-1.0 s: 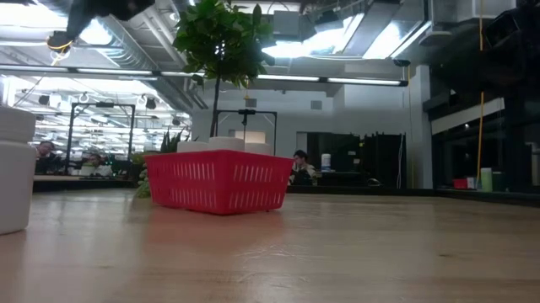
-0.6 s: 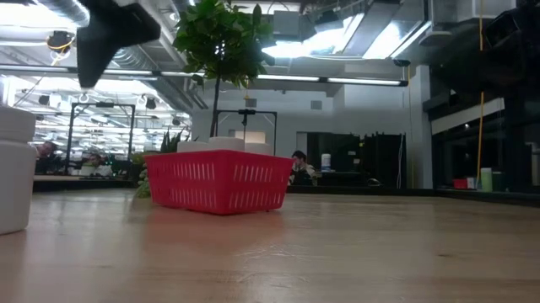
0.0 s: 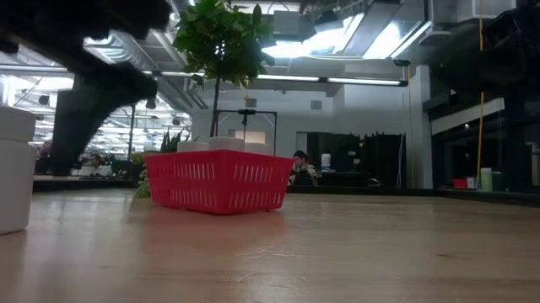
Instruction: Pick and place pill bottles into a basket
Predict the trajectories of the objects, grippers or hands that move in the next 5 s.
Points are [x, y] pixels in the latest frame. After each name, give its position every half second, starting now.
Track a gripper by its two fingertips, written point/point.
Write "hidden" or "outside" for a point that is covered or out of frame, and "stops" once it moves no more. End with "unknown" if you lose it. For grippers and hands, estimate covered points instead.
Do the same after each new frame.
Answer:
white pill bottle: [3, 169] [7, 158] [88, 95] [182, 47] [165, 87] [166, 109] [169, 120] [172, 126] [175, 140] [178, 156] [181, 173]
robot's left gripper: [63, 176]/outside [42, 179]/outside [147, 69]/[113, 48] [181, 54]/[166, 47] [173, 89]/[159, 84] [180, 112]/[166, 108] [173, 125]/[157, 121] [182, 126]/[168, 122] [185, 138]/[171, 134] [182, 155]/[166, 151] [190, 137]/[173, 126]

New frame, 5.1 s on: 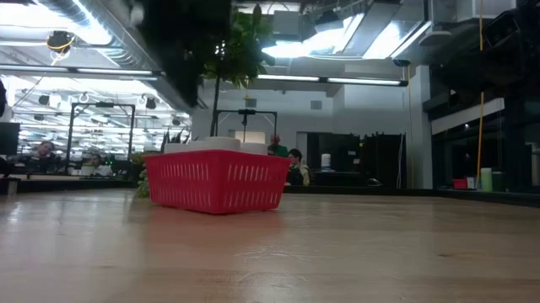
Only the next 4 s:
robot's left gripper: [193, 112]/[181, 96] outside outside [128, 41]/[88, 15] [153, 73]/[140, 63] [154, 92]/[149, 84] stops

